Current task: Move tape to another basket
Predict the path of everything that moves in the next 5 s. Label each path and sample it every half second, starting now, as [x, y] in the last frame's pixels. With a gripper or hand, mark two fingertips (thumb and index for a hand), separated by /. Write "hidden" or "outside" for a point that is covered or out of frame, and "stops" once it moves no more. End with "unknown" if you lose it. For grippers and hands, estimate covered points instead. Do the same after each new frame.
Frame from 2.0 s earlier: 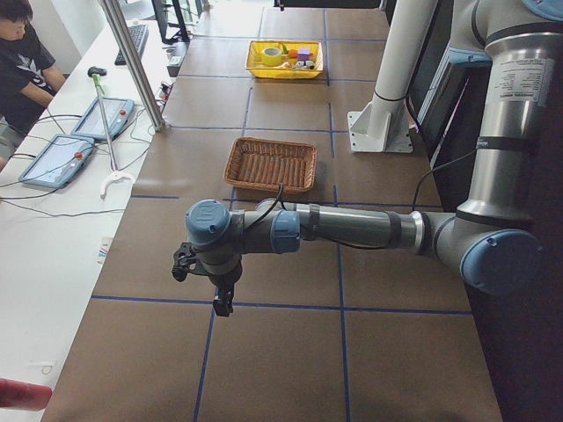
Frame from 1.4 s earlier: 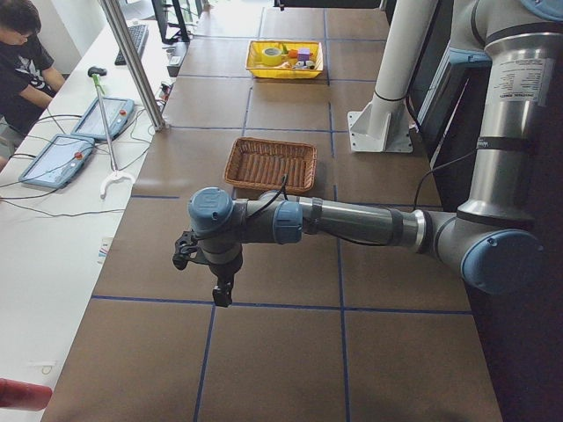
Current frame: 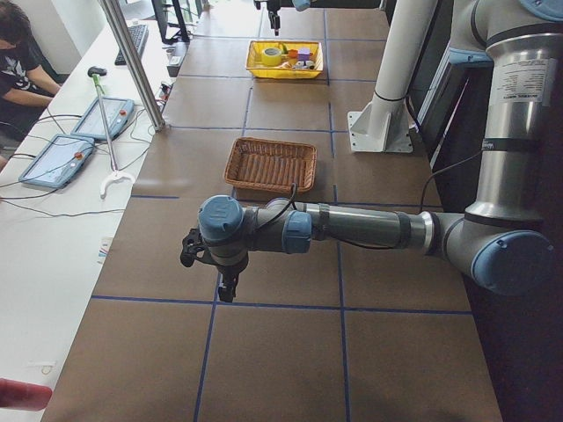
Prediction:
yellow tape roll: [272, 56] [272, 56] [272, 56] [269, 54] [266, 51] [262, 49] [274, 44] [286, 40] [295, 34] [302, 28] [307, 27]
robot's left gripper: [233, 294]/[242, 263] [233, 293]/[242, 261] [232, 292]/[241, 261] [233, 290]/[242, 259] [233, 285]/[241, 254] [233, 237]/[236, 208] [241, 166]/[239, 139] [267, 110]/[265, 83] [295, 59]/[290, 33] [304, 40]/[299, 15] [306, 35]/[301, 10]
robot's right gripper: [278, 36]/[273, 30] [274, 46]/[269, 39] [272, 52]/[267, 46] [271, 55]/[268, 52] [265, 51]/[264, 50] [263, 48]/[263, 47] [273, 49]/[274, 50] [289, 51]/[289, 53] [298, 43]/[299, 46] [305, 39]/[306, 43] [311, 40]/[312, 44]

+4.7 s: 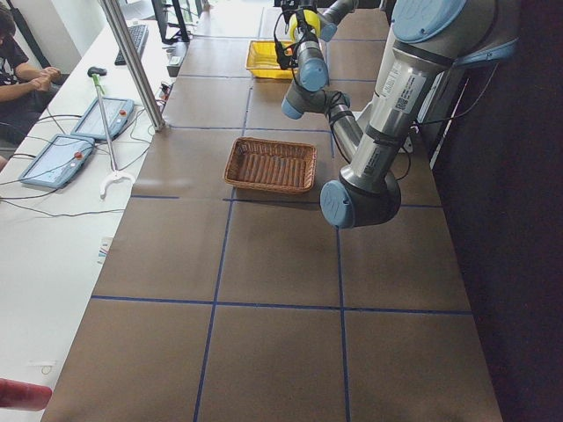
yellow tape roll: [304, 25] [308, 28] [312, 30] [313, 31] [314, 33] [305, 46] [284, 87] [268, 132] [270, 149] [274, 157] [279, 165]
human hand on the left: [46, 79]/[50, 84] [40, 91]/[45, 97] [36, 99]/[41, 105] outside outside outside outside outside outside outside outside
human hand on the right: [55, 70]/[60, 76] [59, 76]/[63, 81] [62, 76]/[66, 82] [62, 64]/[67, 69] [63, 51]/[68, 57] [60, 47]/[64, 52] [60, 56]/[65, 61] [67, 62]/[71, 67] stops
robot's left gripper: [305, 38]/[299, 13] [308, 34]/[302, 10] [311, 34]/[305, 10] [312, 28]/[308, 14] [310, 22]/[310, 21] [304, 28]/[304, 28] [277, 82]/[277, 82] [262, 122]/[262, 122] [271, 147]/[271, 147] [276, 157]/[276, 156] [275, 159]/[275, 159]
robot's right gripper: [307, 39]/[308, 43] [312, 41]/[313, 45] [315, 43]/[316, 46] [316, 45]/[317, 48] [315, 37]/[318, 52] [312, 33]/[315, 51] [284, 31]/[289, 43] [268, 30]/[272, 33] [269, 36]/[271, 34] stops

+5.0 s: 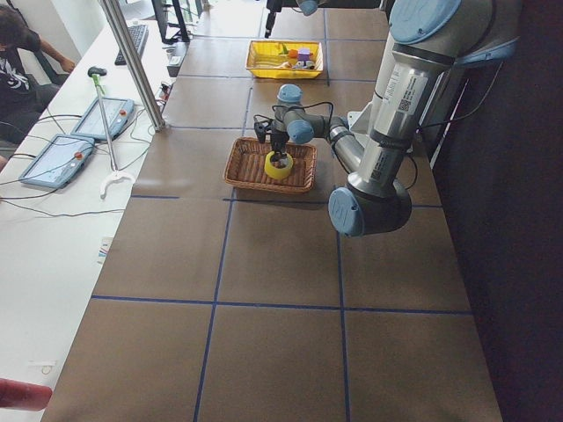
robot's left gripper: [275, 159]/[275, 159] [272, 160]/[270, 155] [247, 154]/[244, 134] [219, 202]/[224, 178] [204, 277]/[220, 248] [218, 299]/[231, 267] [231, 302]/[239, 269] [232, 301]/[241, 268] [240, 293]/[250, 261] [243, 296]/[253, 264] [246, 299]/[256, 267]
robot's right gripper: [267, 39]/[269, 37] [266, 39]/[267, 37] [261, 29]/[263, 26] [265, 6]/[265, 0] outside outside outside stops

